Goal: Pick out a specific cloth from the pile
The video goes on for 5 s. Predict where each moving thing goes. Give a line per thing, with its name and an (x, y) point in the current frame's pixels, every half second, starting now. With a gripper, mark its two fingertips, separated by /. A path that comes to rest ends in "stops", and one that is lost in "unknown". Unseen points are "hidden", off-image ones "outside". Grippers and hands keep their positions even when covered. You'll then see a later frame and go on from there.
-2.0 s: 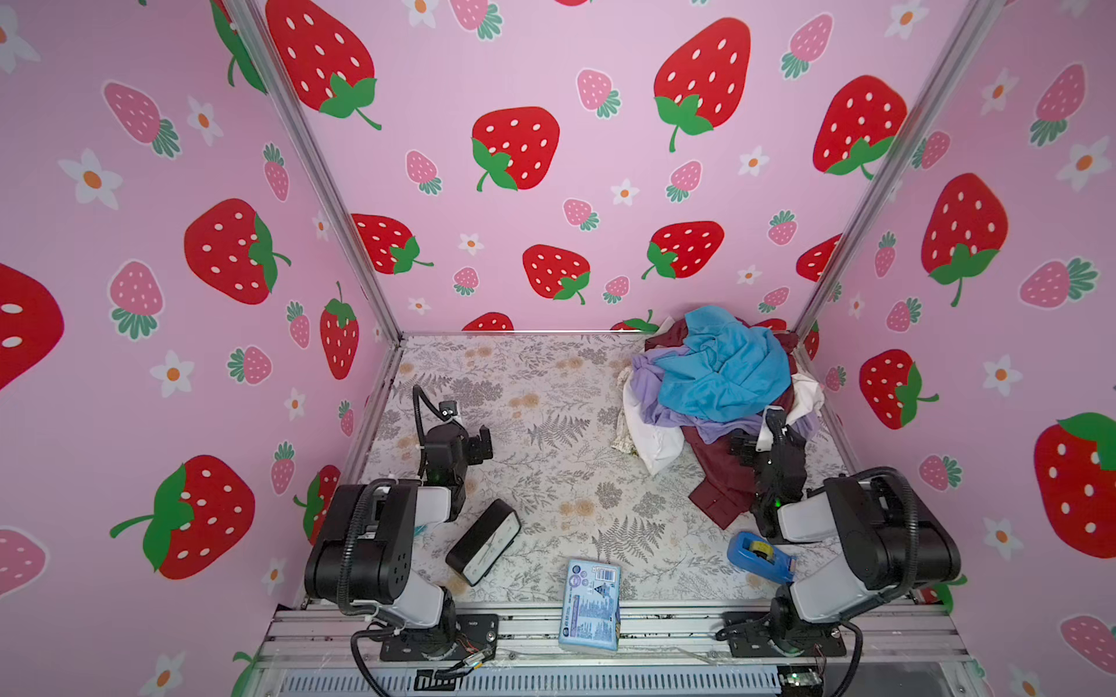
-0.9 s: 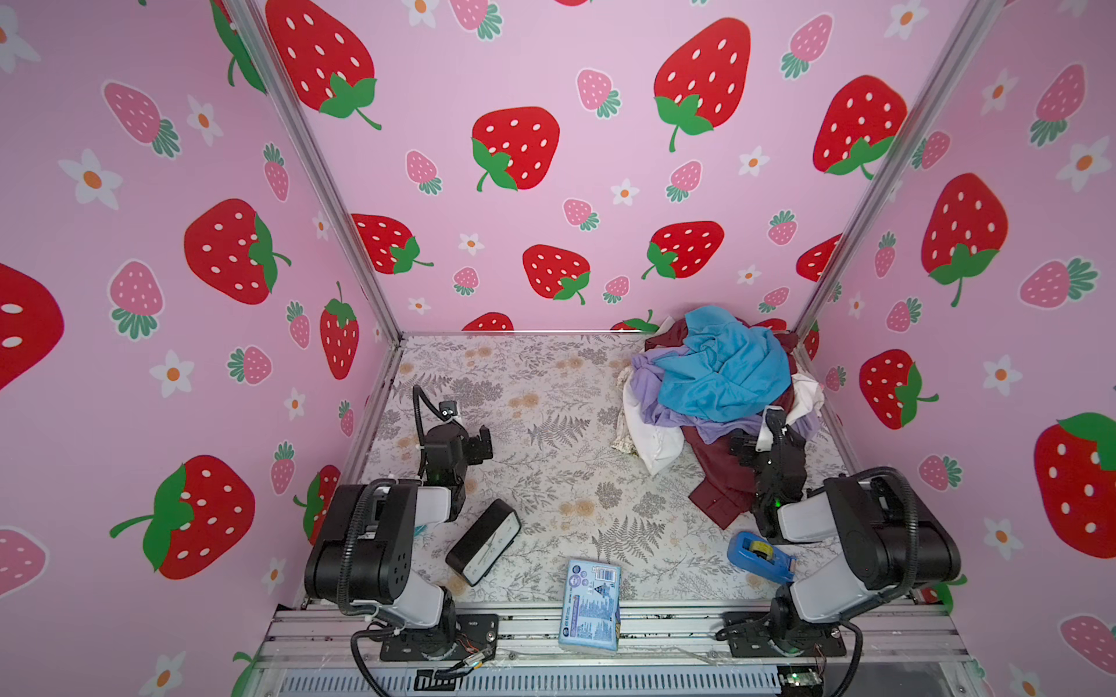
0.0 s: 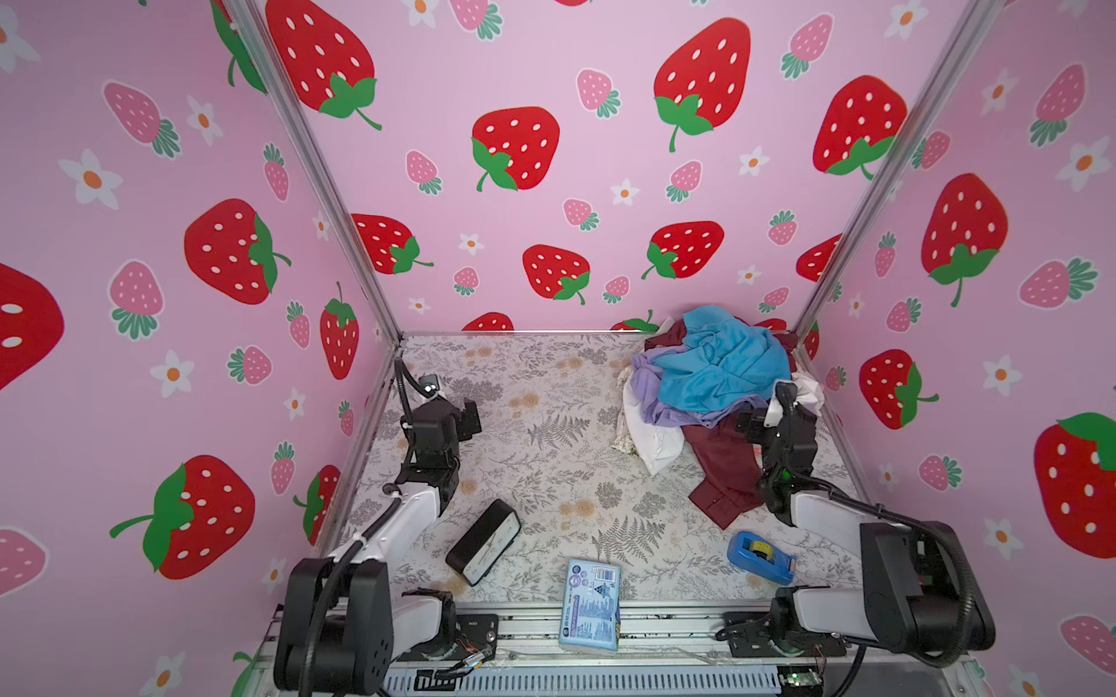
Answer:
left gripper: (473, 401)/(427, 403) (507, 407)/(469, 403) (556, 436)/(532, 422) (562, 443)/(541, 426) (565, 432)/(546, 420) stops
right gripper: (738, 409)/(783, 408) (723, 401)/(763, 397) (696, 403)/(731, 397) (643, 396)/(670, 388) (621, 396)/(642, 383) (623, 397)/(643, 383) (623, 398)/(643, 384) (627, 399)/(641, 389) (630, 399)/(636, 394) (641, 382)/(648, 378) (653, 365)/(660, 362)

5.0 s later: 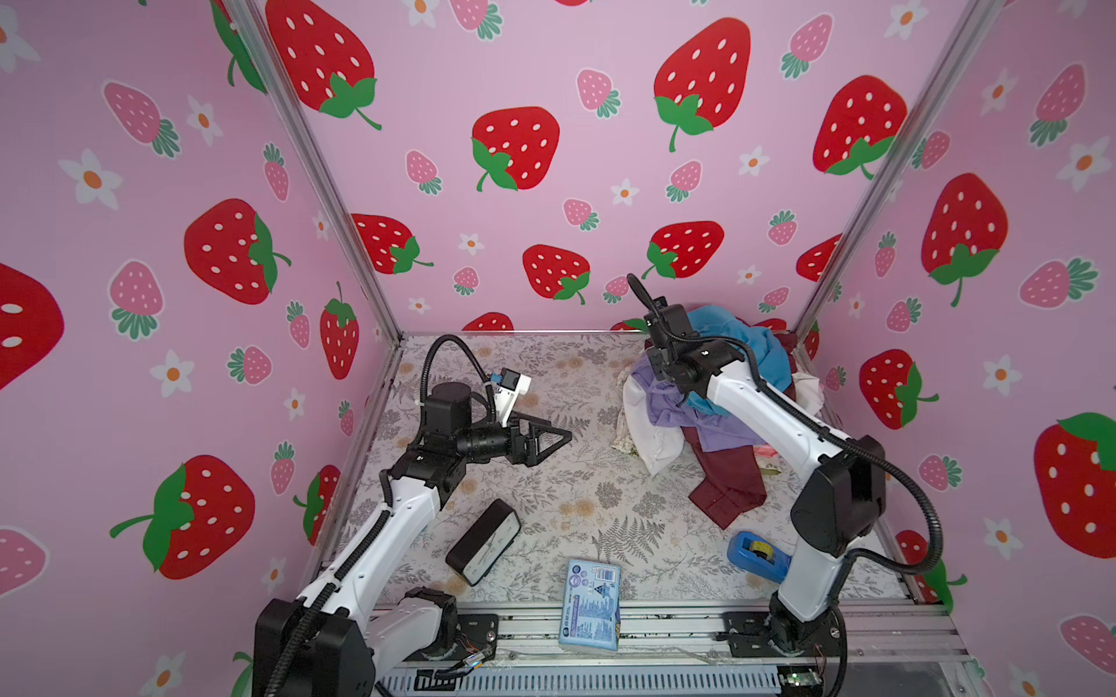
purple cloth: (692, 401) (697, 385) (701, 362) (705, 340) (709, 323) (704, 302) (696, 296) (694, 279) (650, 304) (607, 328) (580, 364)
turquoise cloth: (734, 359) (735, 369) (734, 385) (733, 402) (737, 418) (740, 412) (741, 413) (741, 413) (735, 414) (729, 416) (725, 416)
right gripper: (654, 364)/(661, 361) (677, 339)/(684, 336) (700, 312)/(707, 309) (720, 284)/(727, 280) (727, 246)/(734, 242) (731, 200)/(740, 195) (725, 171)/(732, 167) (727, 133)/(734, 131) (661, 173)/(668, 170) (596, 214)/(601, 210) (561, 280)/(565, 274)

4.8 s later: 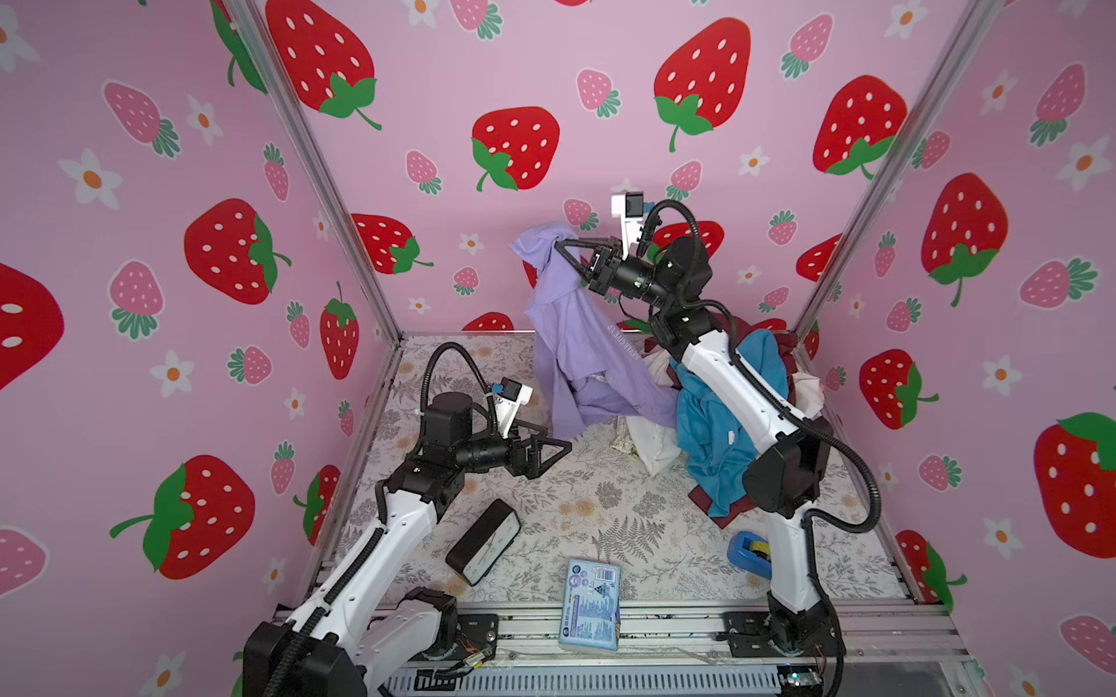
purple cloth: (579, 348) (582, 393) (577, 408) (575, 413) (575, 413) (575, 413) (580, 408) (588, 391) (595, 369) (562, 369) (522, 373)
turquoise cloth: (725, 416) (725, 416) (725, 411) (725, 409) (725, 409) (725, 409) (723, 412) (713, 427) stops
right gripper: (555, 246)/(560, 240) (573, 343)/(577, 338) (587, 397)/(594, 389) (590, 420)/(605, 408) (597, 428)/(614, 415) (607, 429)/(614, 423) (610, 414)/(617, 408) (608, 372)/(615, 367) (605, 331)/(612, 326) (571, 336)/(576, 331) (531, 348)/(535, 343)

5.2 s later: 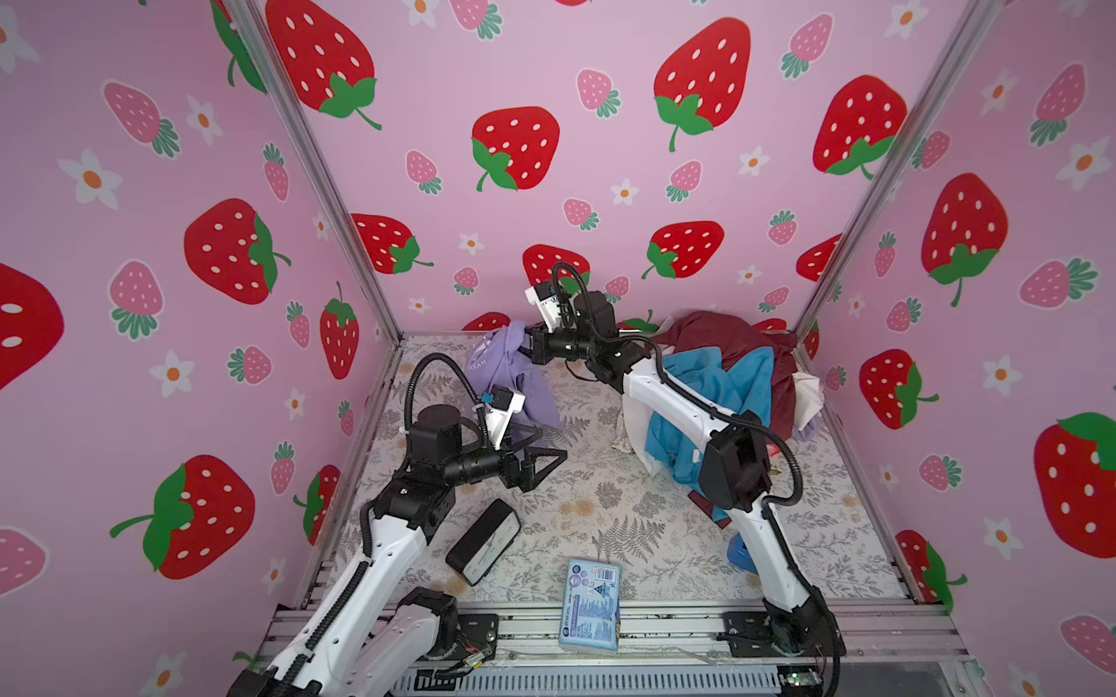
purple cloth: (509, 375) (509, 408) (500, 415) stops
left gripper: (567, 453)/(542, 434) (567, 453)/(542, 434) (567, 455)/(542, 434) (567, 455)/(542, 434) (566, 455)/(542, 434) (564, 455)/(539, 434) (551, 451)/(523, 433) (509, 425)/(475, 423) (499, 432)/(451, 432) (492, 435)/(443, 436) (486, 432)/(441, 434)
right gripper: (518, 352)/(521, 347) (522, 397)/(526, 391) (523, 428)/(526, 422) (512, 422)/(516, 414) (502, 414)/(509, 401) (498, 407)/(509, 390) (519, 384)/(537, 370) (633, 373)/(666, 366) (717, 411)/(758, 407) (732, 432)/(776, 429) (732, 439)/(776, 435)

